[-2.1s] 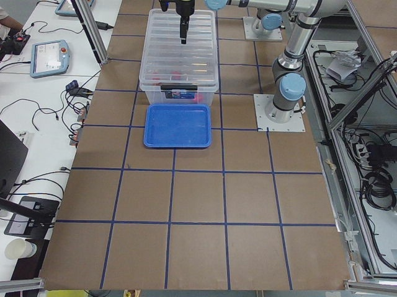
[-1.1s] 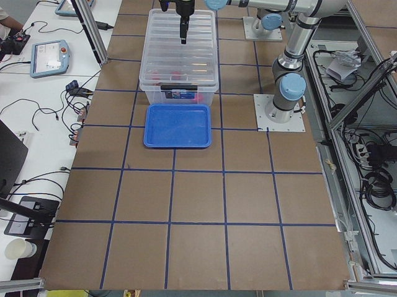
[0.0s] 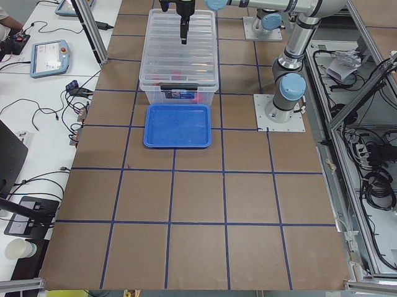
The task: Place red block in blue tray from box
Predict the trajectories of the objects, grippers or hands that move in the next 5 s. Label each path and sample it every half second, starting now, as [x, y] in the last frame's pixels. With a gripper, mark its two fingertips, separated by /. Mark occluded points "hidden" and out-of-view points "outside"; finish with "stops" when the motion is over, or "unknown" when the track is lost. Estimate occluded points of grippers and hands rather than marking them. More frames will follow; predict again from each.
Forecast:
clear plastic box lid: [180, 47] [180, 47] [180, 46] [180, 42] [180, 37] [181, 31] [181, 26] [181, 22] stops
robot's left gripper: [184, 45]/[186, 33] [184, 45]/[186, 33] [184, 45]/[186, 33] [184, 45]/[185, 33] [183, 45]/[185, 33] [183, 45]/[185, 33] [183, 45]/[185, 33] [183, 45]/[185, 33] [183, 48]/[184, 36] [176, 63]/[178, 52] [176, 77]/[178, 65]
robot's right gripper: [185, 8]/outside [184, 11]/[186, 3] [183, 14]/[185, 5] [184, 12]/[185, 3] [184, 7]/outside [184, 1]/outside outside outside outside outside outside

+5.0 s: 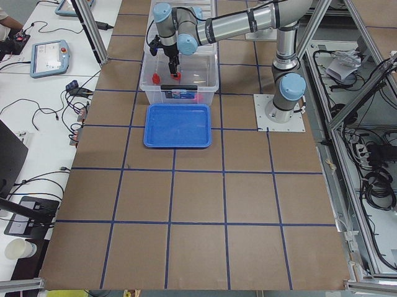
red block: hidden hidden hidden hidden hidden hidden hidden [172, 90] [176, 104] [179, 118] [181, 127]
robot's left gripper: [176, 76]/[178, 65] [176, 85]/[178, 73] [180, 93]/[181, 81] [182, 96]/[183, 86] [177, 91]/[178, 87] [174, 84]/[174, 79] [171, 71]/[172, 67] [173, 94]/[172, 88] [179, 119]/[178, 113] [181, 128]/[180, 122] [178, 116]/[176, 101]

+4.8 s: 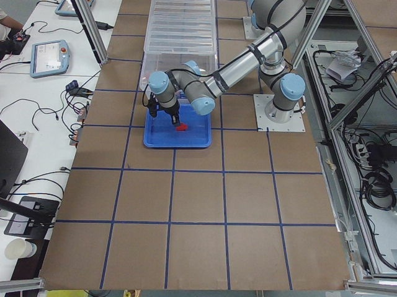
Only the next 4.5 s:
clear plastic box lid: [182, 20] [182, 20] [181, 26] [181, 33] [181, 38] [181, 41] [181, 44] stops
robot's left gripper: [179, 123]/[177, 113] [176, 88]/[175, 74] [182, 54]/[182, 42] [186, 45]/[187, 33] [182, 45]/[183, 33] [183, 46]/[184, 35] [182, 46]/[183, 34] [182, 49]/[182, 37] stops
robot's right gripper: outside outside outside [181, 1]/outside [180, 7]/outside [180, 10]/[181, 2] [180, 11]/[181, 3] [180, 10]/[181, 3] [180, 3]/outside outside

